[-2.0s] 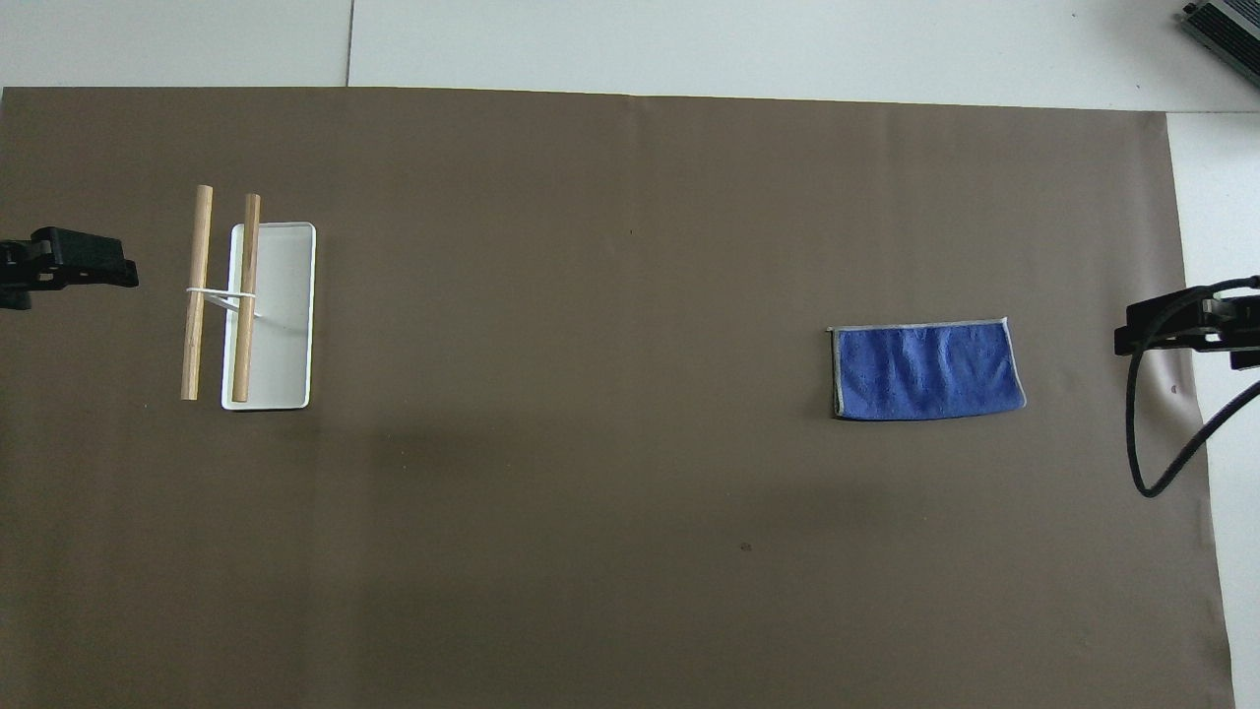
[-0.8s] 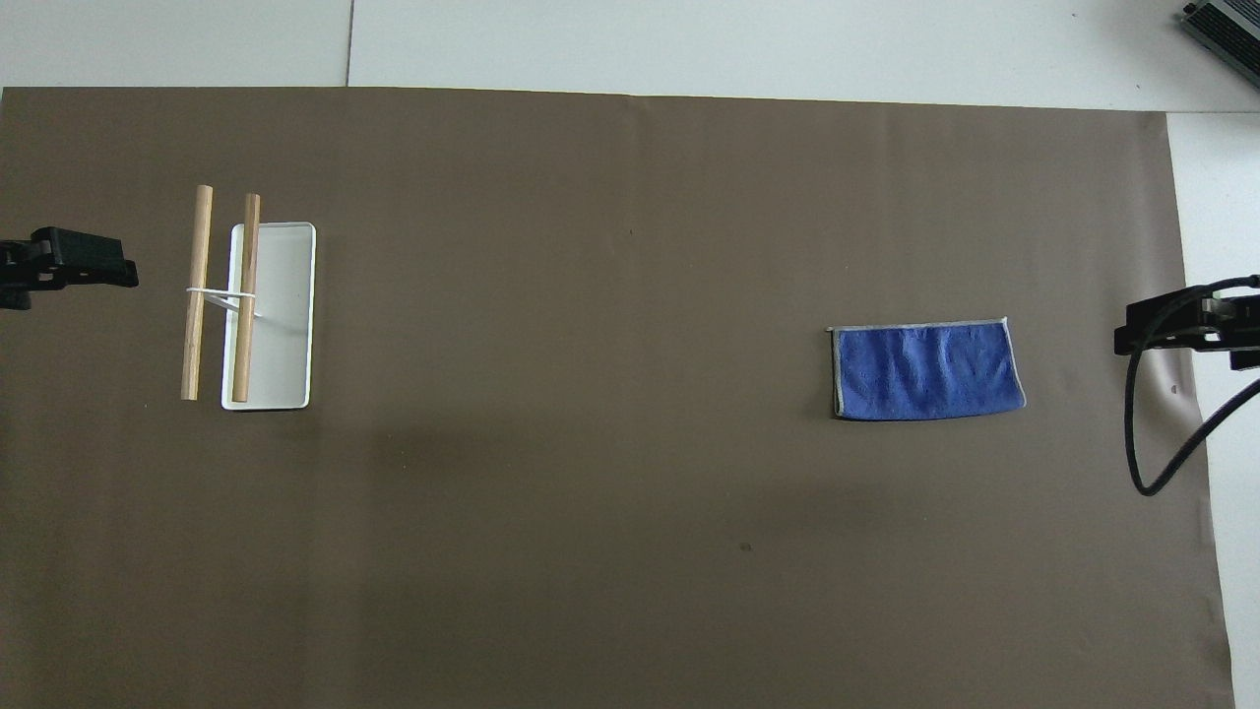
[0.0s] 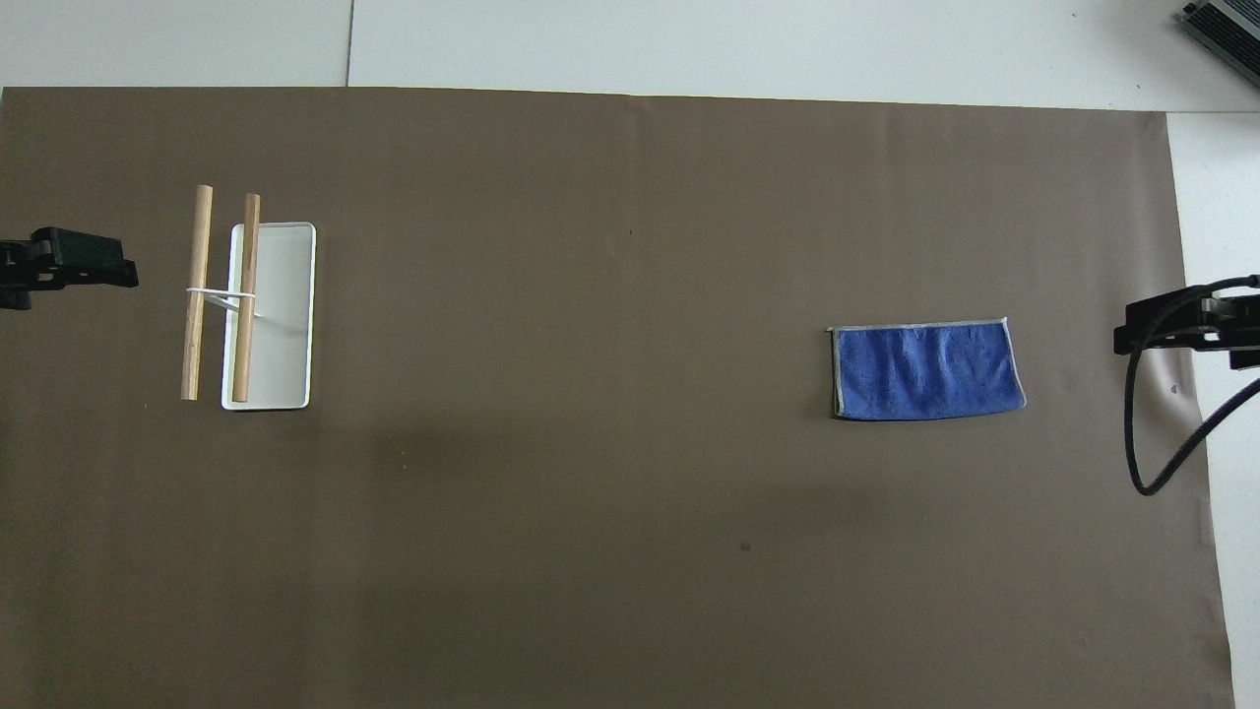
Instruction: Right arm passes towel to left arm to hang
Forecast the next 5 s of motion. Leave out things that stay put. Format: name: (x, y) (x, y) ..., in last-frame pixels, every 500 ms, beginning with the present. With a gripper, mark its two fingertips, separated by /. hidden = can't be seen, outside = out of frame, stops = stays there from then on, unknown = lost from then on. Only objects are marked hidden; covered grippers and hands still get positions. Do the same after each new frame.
blue towel: (927, 370) (927, 370) (927, 370) (927, 370) (927, 370) (927, 370) (923, 366) (913, 356) (942, 329) (868, 303) (720, 292)
robot's right gripper: (1232, 354)/(1123, 340) (1136, 334)/(1040, 324) (1020, 343)/(942, 343) (975, 345)/(906, 349) (959, 359)/(894, 367) (970, 364)/(906, 373) (948, 364)/(917, 369) (931, 361)/(923, 362) (949, 327)/(940, 328) (888, 293)/(880, 292) (732, 285)/(725, 280)

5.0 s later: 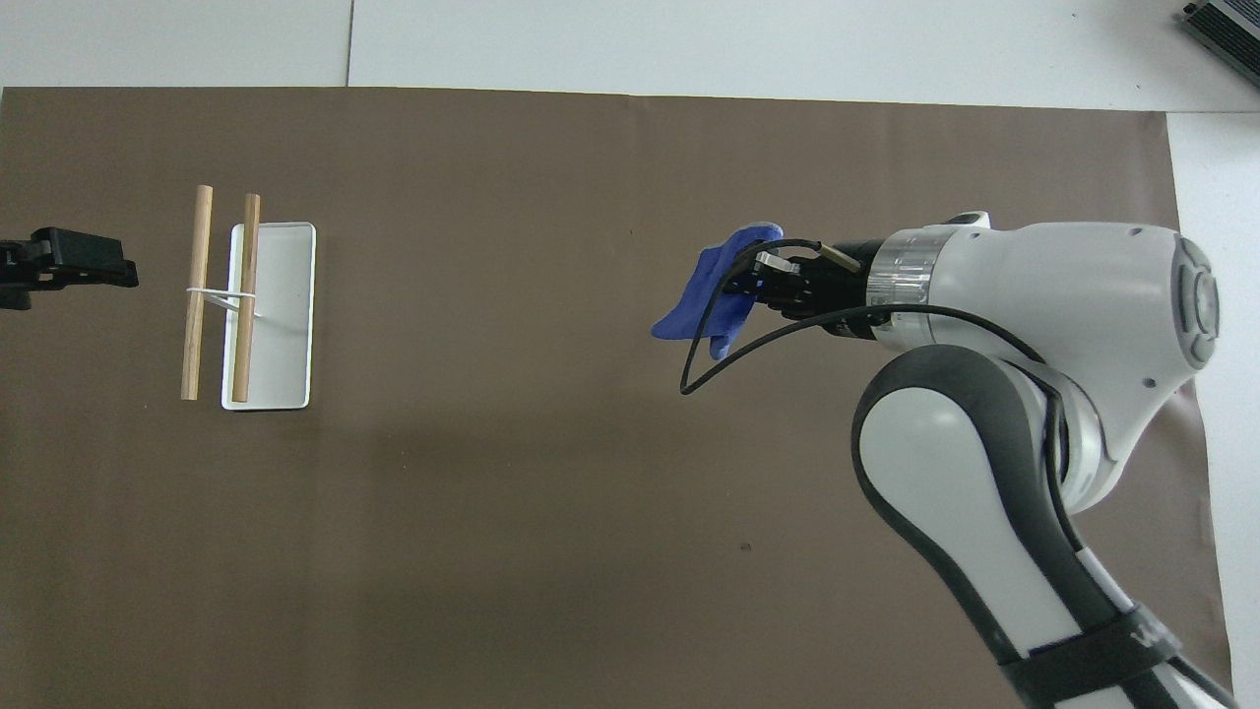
blue towel: (717, 291) (598, 295) (566, 249) (507, 285) (482, 299) (480, 299) (489, 294) (485, 299) (469, 311) stops
robot's left gripper: (124, 273)/(24, 294) (124, 273)/(24, 294) (124, 273)/(24, 294) (130, 274)/(29, 295) (183, 262)/(121, 328) (283, 272)/(257, 360) (366, 256)/(363, 352) (391, 243)/(397, 341) (409, 248)/(419, 343) (410, 250)/(420, 333) (423, 276)/(424, 317)
robot's right gripper: (729, 285)/(721, 281) (624, 270)/(620, 260) (602, 233)/(604, 221) (539, 262)/(541, 250) (513, 280)/(514, 268) (513, 280)/(514, 268) (520, 277)/(522, 266) (511, 284)/(512, 273) (498, 293)/(498, 282) stops

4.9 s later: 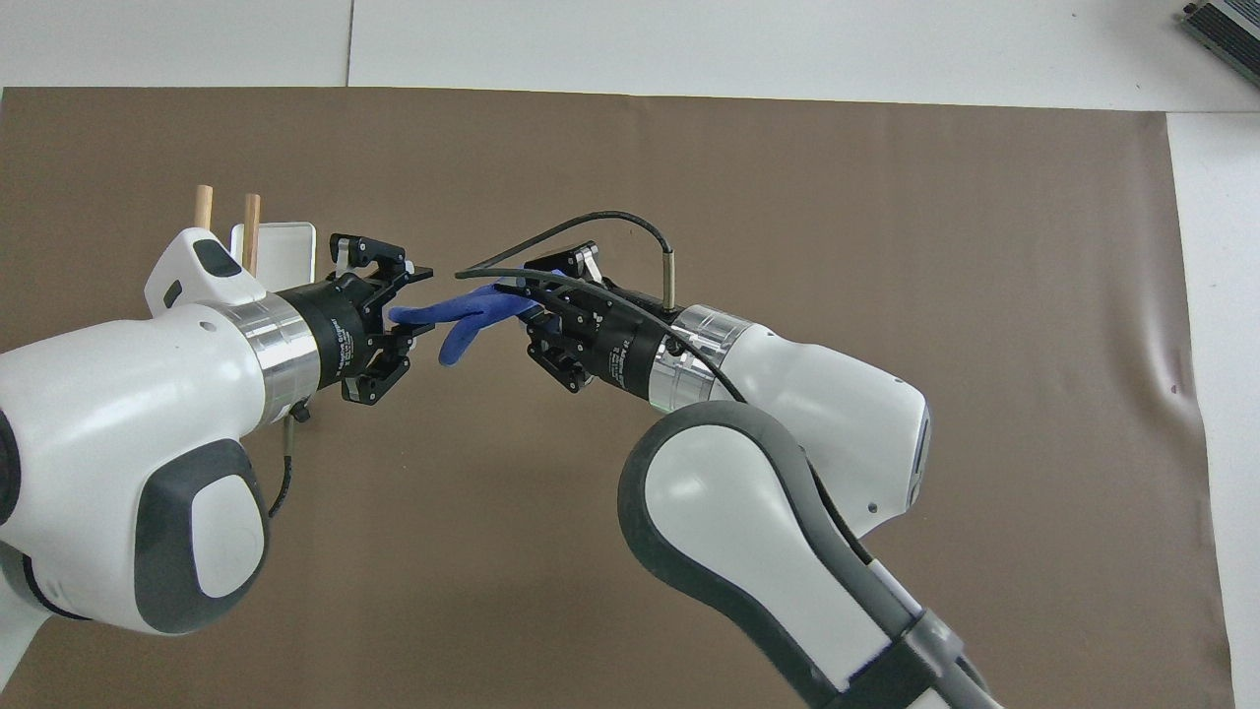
blue towel: (469, 313) (473, 308) (473, 316) (450, 321) (412, 325) (342, 308) (319, 306) (296, 290) (265, 278) (237, 275) (227, 264)
robot's left gripper: (421, 270)/(423, 321) (423, 297)/(423, 299) (421, 295)/(421, 297) (406, 275)/(405, 277) (372, 264)/(371, 265) (302, 245)/(301, 246) (276, 238)/(275, 239) (245, 221)/(244, 222) (216, 216)/(214, 217) (168, 206)/(167, 207) (150, 196)/(149, 197)
robot's right gripper: (498, 292)/(497, 281) (500, 291)/(499, 280) (515, 302)/(508, 255) (630, 273)/(590, 217) (753, 245)/(690, 221) (850, 250)/(774, 248) (996, 245)/(910, 242) (1117, 271)/(1017, 261) (1246, 330)/(1133, 311) (1237, 357)/(1128, 336) (1253, 362)/(1144, 340)

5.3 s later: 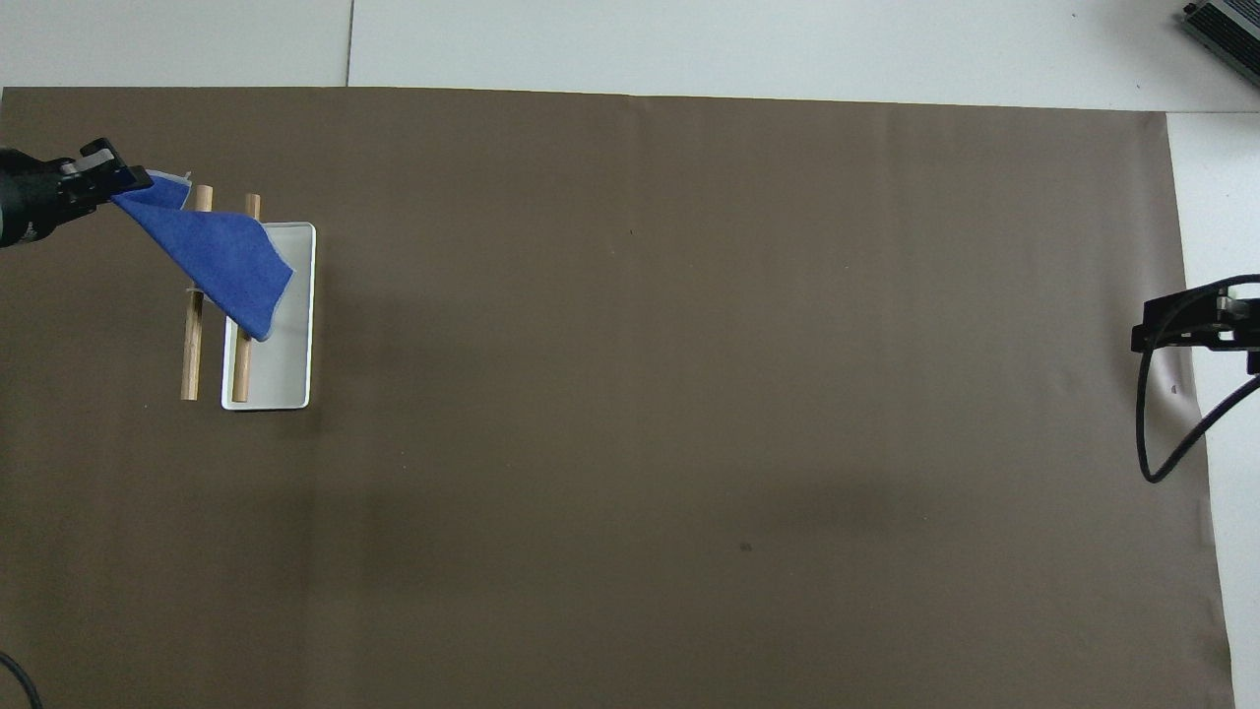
blue towel: (217, 250) (221, 252) (231, 264) (229, 270) (227, 273) (234, 283) (238, 293) (234, 297) stops
robot's left gripper: (140, 175)/(139, 176) (147, 179)/(146, 180) (162, 204)/(160, 205) (137, 233)/(135, 233) (140, 259)/(139, 259) (155, 296)/(153, 297) (164, 318)/(163, 319) (172, 309)/(144, 322) (165, 283)/(108, 307) (137, 228)/(81, 256) (119, 248)/(51, 268)

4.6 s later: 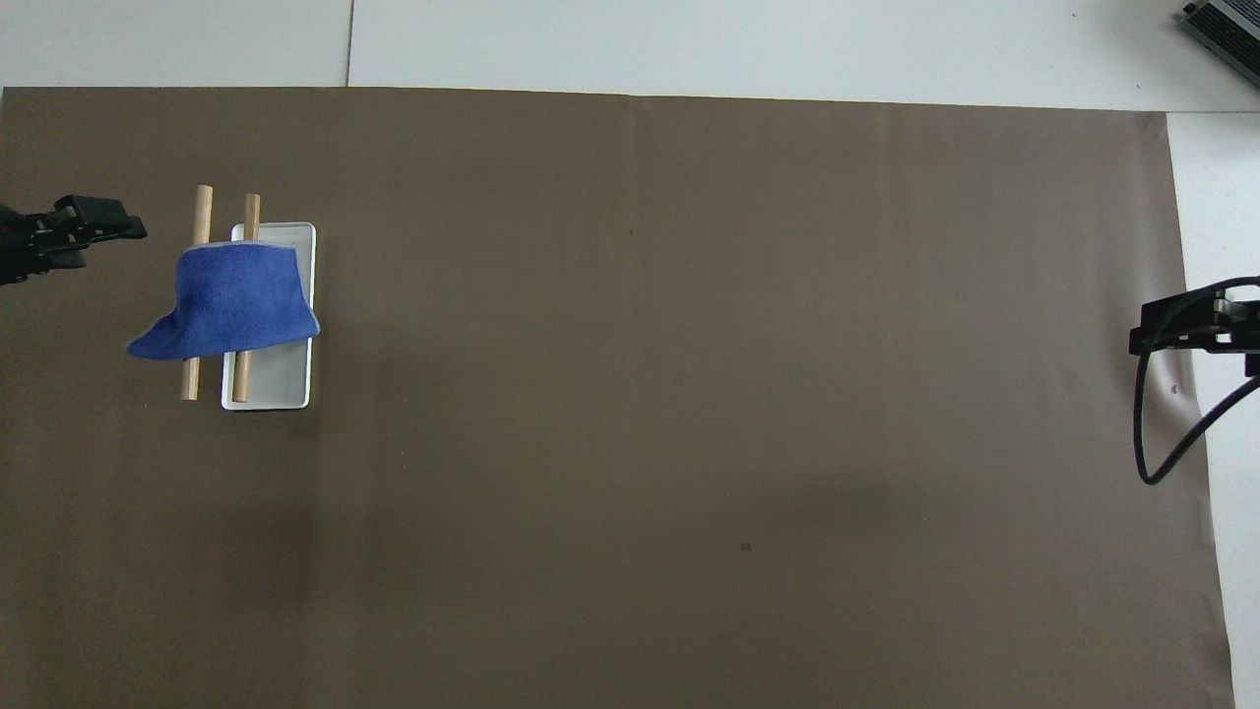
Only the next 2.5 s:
robot's left gripper: (133, 227)/(74, 254) (120, 257)/(51, 276) (134, 281)/(55, 292) (140, 332)/(48, 339) (164, 320)/(59, 327) (161, 315)/(56, 322)

